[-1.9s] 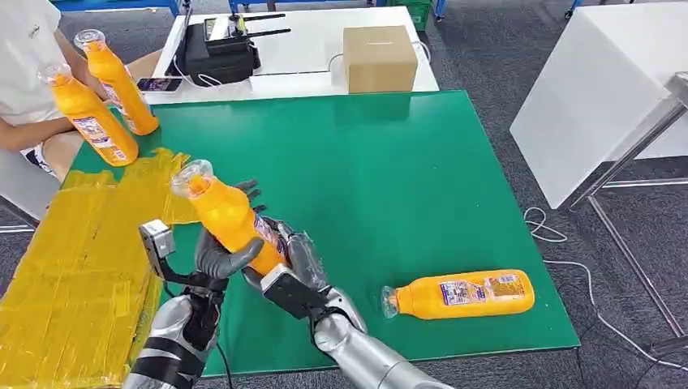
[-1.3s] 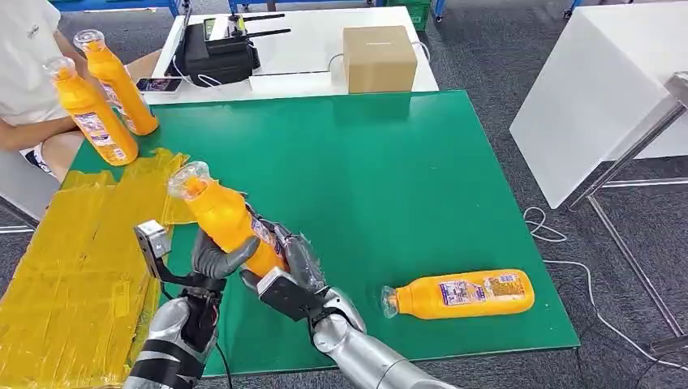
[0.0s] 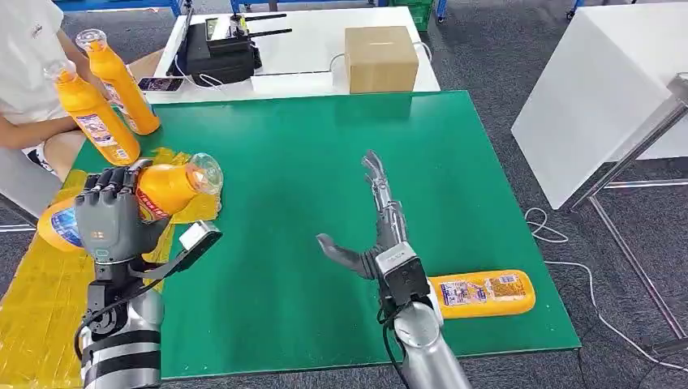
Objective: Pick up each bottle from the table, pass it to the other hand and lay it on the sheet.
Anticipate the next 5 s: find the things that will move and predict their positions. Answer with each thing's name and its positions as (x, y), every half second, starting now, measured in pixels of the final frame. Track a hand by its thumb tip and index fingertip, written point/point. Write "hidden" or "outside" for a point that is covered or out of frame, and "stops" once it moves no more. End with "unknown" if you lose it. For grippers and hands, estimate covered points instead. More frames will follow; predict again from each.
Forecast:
orange juice bottle: (125, 204) (157, 221) (130, 256) (122, 213) (138, 171) (141, 163) stops
left robot hand: (168, 218)/(147, 161) (183, 232)/(177, 183) (165, 257)/(160, 215) (139, 232)/(123, 188) (165, 231)/(152, 182) (200, 215)/(142, 167) (174, 211)/(106, 165) (173, 211)/(103, 165) (178, 211)/(109, 164) (183, 208)/(116, 162) (185, 207)/(118, 161)
right robot hand: (318, 236)/(364, 158) (337, 240)/(377, 161) (343, 240)/(381, 161) (342, 239)/(380, 162) (341, 245)/(373, 169) (341, 276)/(351, 202) (398, 312)/(395, 244) (457, 328)/(452, 261) (474, 322)/(466, 258) (482, 313)/(470, 251) (479, 311)/(467, 248)

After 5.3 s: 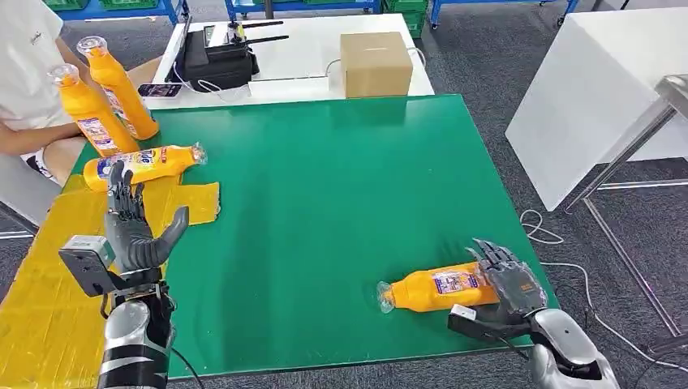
orange juice bottle: (455, 287) (433, 266) (412, 245) (427, 199) (397, 178) (348, 182) (298, 190) (280, 202) (262, 214) (242, 220) (212, 211)
left robot hand: (185, 207)/(118, 161) (187, 208)/(123, 163) (189, 209)/(127, 165) (242, 224)/(202, 169) (287, 234)/(264, 168) (299, 233)/(274, 171) (304, 231)/(273, 175) (296, 237)/(269, 186) (287, 243)/(265, 197) (275, 242)/(255, 202) (242, 220)/(213, 193)
right robot hand: (478, 311)/(467, 248) (457, 290)/(450, 236) (436, 270)/(433, 223) (419, 231)/(444, 201) (373, 216)/(408, 197) (333, 225)/(362, 199) (296, 240)/(317, 201) (285, 254)/(301, 208) (274, 268)/(284, 216) (268, 278)/(274, 217) (299, 262)/(307, 193)

